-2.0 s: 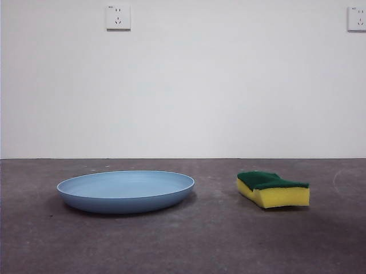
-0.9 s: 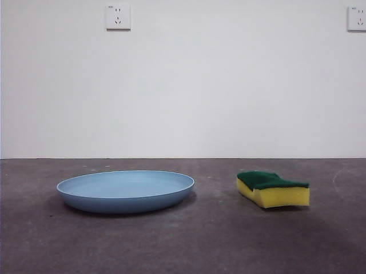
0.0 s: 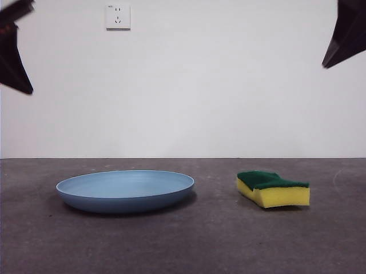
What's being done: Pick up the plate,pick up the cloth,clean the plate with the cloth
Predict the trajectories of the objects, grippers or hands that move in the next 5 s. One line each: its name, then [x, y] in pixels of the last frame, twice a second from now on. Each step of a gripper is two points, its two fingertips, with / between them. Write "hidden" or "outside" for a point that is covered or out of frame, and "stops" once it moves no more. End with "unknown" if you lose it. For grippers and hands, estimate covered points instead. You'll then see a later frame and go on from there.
blue plate: [126, 191] [126, 191] [126, 191] [124, 189] [125, 111] [133, 95] [134, 114] [188, 119] [190, 126] [198, 116] [204, 116]
yellow and green sponge: [273, 190] [273, 190] [273, 190] [273, 190] [273, 190] [272, 192] [269, 156] [215, 87] [245, 122] [222, 104] [213, 116]
left gripper: [0, 106]/[31, 94] [52, 150]/[80, 138] [59, 181]/[84, 174] [69, 182]/[79, 182] [75, 101]/[80, 103] [83, 85]/[89, 87] [87, 96]/[92, 98] [134, 103]/[140, 104] [136, 103]/[141, 105] [140, 101]/[146, 103] [145, 98]/[151, 100]
right gripper: [323, 65]/[326, 68] [299, 73]/[335, 90] [299, 73]/[336, 90] [287, 74]/[324, 90] [264, 145]/[297, 152] [264, 185]/[284, 187] [269, 151]/[275, 152] [214, 81]/[219, 83] [239, 119]/[244, 120] [220, 100]/[226, 102] [213, 109]/[220, 111]

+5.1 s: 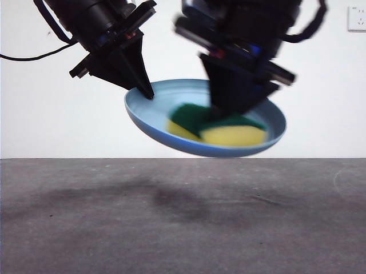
blue plate: [205, 118] [209, 103] [182, 122] [140, 165] [138, 190] stops
yellow and green sponge: [216, 127] [234, 76] [187, 53] hidden hidden [287, 51] [276, 158] [288, 187] [292, 190] stops
left gripper: [146, 98]/[152, 99] [146, 97]/[153, 99] [128, 107]/[133, 109] [97, 144]/[101, 146] [90, 175]/[99, 176] [82, 125]/[101, 125] [73, 40]/[94, 35] [67, 19]/[88, 11] [71, 18]/[91, 6] [77, 16]/[96, 0] outside
right gripper: [214, 119]/[222, 120] [234, 72]/[239, 73] [186, 50]/[192, 51] outside outside outside [271, 153]/[284, 151] [271, 174]/[300, 171] [278, 109]/[301, 113] [292, 38]/[296, 41] outside

